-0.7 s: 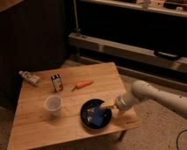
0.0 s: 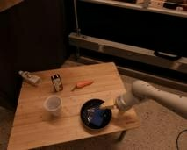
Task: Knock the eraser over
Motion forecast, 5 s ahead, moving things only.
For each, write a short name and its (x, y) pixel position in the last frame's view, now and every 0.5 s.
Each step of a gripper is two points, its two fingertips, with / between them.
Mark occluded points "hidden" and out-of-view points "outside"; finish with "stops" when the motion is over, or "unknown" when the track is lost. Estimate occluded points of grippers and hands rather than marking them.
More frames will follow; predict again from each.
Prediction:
robot's right gripper: (115, 114)/(100, 107) (115, 114)/(100, 107) (115, 114)/(100, 107) (119, 110)/(104, 103) (128, 88)/(115, 80) (130, 79)/(118, 73) (117, 76)/(109, 78) (104, 77)/(103, 77) (91, 82)/(90, 82) (77, 84)/(76, 84) (73, 81)/(73, 80)

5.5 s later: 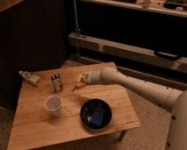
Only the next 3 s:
robot's right gripper: (75, 80)/(70, 79) (81, 81)/(69, 78) (84, 73)/(78, 71) (78, 71)/(78, 71) (66, 72)/(65, 72) (59, 75)/(59, 75) (54, 77)/(53, 77)

